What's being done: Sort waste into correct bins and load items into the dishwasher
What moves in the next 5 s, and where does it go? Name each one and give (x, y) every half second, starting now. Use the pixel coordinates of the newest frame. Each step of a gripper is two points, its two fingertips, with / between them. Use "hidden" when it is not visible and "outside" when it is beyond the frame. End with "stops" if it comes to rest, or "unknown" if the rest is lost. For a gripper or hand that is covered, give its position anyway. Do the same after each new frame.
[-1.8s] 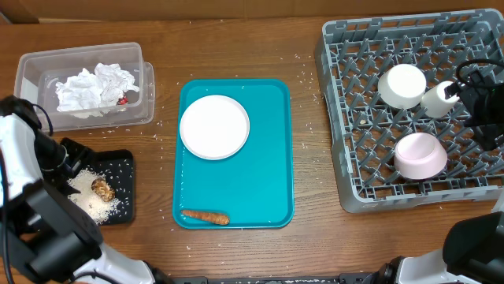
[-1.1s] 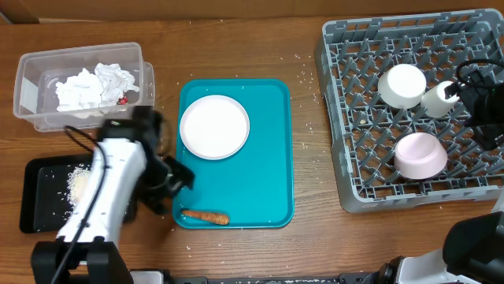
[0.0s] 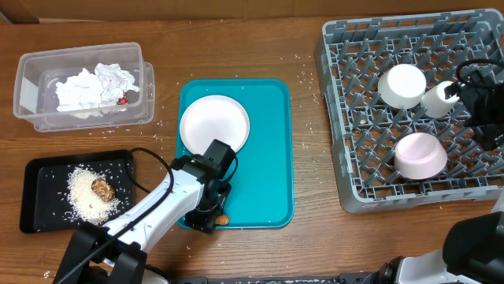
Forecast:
orange carrot: (206, 216) (206, 211) (181, 188) (144, 171) (99, 178) (96, 187) (96, 196) (97, 219) stops
robot's left gripper: (207, 227)/(218, 200) (208, 217)/(215, 198) (200, 210)/(203, 204) (142, 169)/(145, 162) (91, 181)/(92, 174) (97, 190)/(99, 182) (93, 196)/(98, 180) (41, 165)/(55, 120) (47, 128)/(77, 89) (42, 147)/(64, 107) (53, 152)/(74, 114)
robot's right gripper: (448, 99)/(475, 136) (448, 99)/(475, 136) (448, 99)/(475, 136) (448, 99)/(475, 136) (448, 99)/(475, 136) (448, 99)/(475, 136) (448, 99)/(475, 136) (448, 99)/(475, 136) (428, 90)/(444, 120) (275, 98)/(311, 111) (234, 130)/(265, 136)

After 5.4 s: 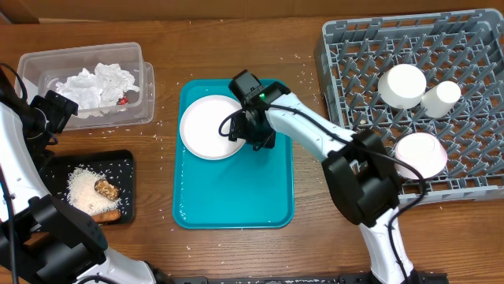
pale pink plate: (214, 127) (219, 136) (325, 32) (374, 36) (372, 47) stops
robot's right gripper: (235, 140)/(258, 144) (254, 142)/(254, 142) (377, 41)/(377, 41) (420, 37)/(420, 37) (400, 42)/(401, 42) (363, 51)/(406, 57) (379, 65)/(436, 85) (411, 119)/(468, 122) (451, 153)/outside (438, 143)/(485, 157) (390, 143)/(427, 144)

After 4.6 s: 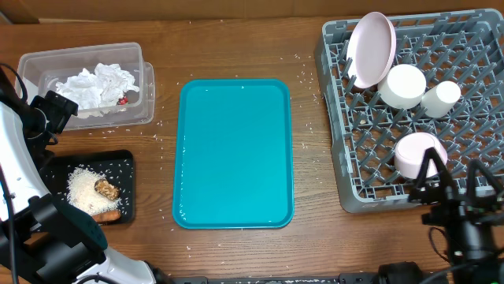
robot's left gripper: (54, 153)/(76, 116) (55, 153)/(76, 116) (55, 153)/(76, 116) (55, 153)/(76, 116) (55, 153)/(76, 116) (55, 153)/(76, 116) (55, 153)/(76, 116) (52, 160)/(76, 121) (106, 166)/(147, 153) (125, 157)/(169, 155) (130, 169)/(172, 165)
robot's right gripper: (427, 146)/(471, 157) (386, 144)/(423, 143) (380, 150)/(414, 150) (371, 156)/(406, 160) (367, 158)/(407, 158) stops

